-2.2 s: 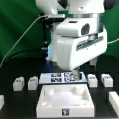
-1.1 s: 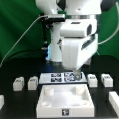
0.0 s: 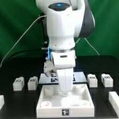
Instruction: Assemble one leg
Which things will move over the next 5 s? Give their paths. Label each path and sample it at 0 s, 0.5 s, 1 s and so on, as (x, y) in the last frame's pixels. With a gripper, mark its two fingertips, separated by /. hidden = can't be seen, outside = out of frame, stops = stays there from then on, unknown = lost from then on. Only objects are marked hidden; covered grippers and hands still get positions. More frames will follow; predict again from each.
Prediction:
white square tabletop: (65, 100) (65, 101) (67, 101) (70, 103) (81, 107) (88, 107) stops
gripper: (65, 95)/(63, 86) (64, 91)/(64, 90) (64, 91)/(64, 90) (66, 91)/(66, 91) (81, 97)/(80, 96) (84, 97)/(84, 96) (84, 99)/(83, 94) (85, 101)/(82, 92) (84, 101)/(82, 91) (93, 81)/(98, 74) (103, 77)/(117, 72)

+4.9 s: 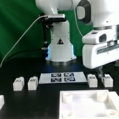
white table leg with tags: (107, 81) (107, 81) (107, 81) (107, 81) (107, 81) (108, 81) (108, 80) (109, 80) (108, 73) (106, 56) (107, 64)
gripper: (104, 77)/(116, 72) (106, 76)/outside (104, 75)/outside (104, 77)/outside (104, 78)/outside (103, 82)/(118, 80) (106, 82)/(116, 80) (108, 81)/(115, 81) (107, 79)/(114, 78) (104, 55)/(112, 53) (103, 60)/(112, 58)

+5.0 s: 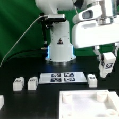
white table leg with tags: (107, 64) (102, 65) (104, 72) (109, 83) (114, 94) (112, 98) (112, 100) (112, 100) (114, 100) stops
gripper: (103, 60)/(112, 58) (98, 49)/(109, 49) (97, 62)/(107, 61) (105, 84)/(116, 82) (110, 89)/outside (107, 89)/(117, 87) (107, 95)/(118, 93) (107, 94)/(118, 92) (101, 95)/outside (100, 95)/outside (105, 93)/outside

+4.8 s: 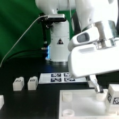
white table leg with tags: (114, 100) (114, 100) (114, 100) (113, 100) (111, 100) (109, 100) (111, 100) (114, 101) (114, 101) (113, 101) (111, 101)
gripper: (103, 93)/outside (105, 95)/outside (104, 100)/outside (108, 99)/outside (106, 99)/(118, 96) (104, 97)/(114, 98) (109, 96)/(116, 99) (113, 94)/outside (107, 92)/outside (102, 97)/outside (106, 98)/(118, 98)

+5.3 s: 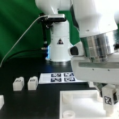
white table leg with tags: (110, 101) (112, 101) (112, 101) (112, 102) (112, 102) stops
gripper: (106, 98)/(116, 100) (112, 97)/(115, 101) (106, 95)/outside (101, 97)/outside (105, 97)/outside (108, 96)/(117, 99) (112, 96)/(116, 100) (103, 94)/outside (99, 96)/outside (103, 98)/outside (105, 97)/(116, 98)

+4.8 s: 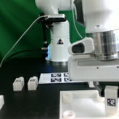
gripper: (106, 97)/(118, 97) (107, 95)/(114, 99) (112, 95)/(117, 100) (105, 93)/outside (99, 97)/outside (105, 96)/outside (107, 94)/(117, 98) (114, 94)/(116, 99) (107, 92)/outside (101, 95)/outside (104, 95)/outside

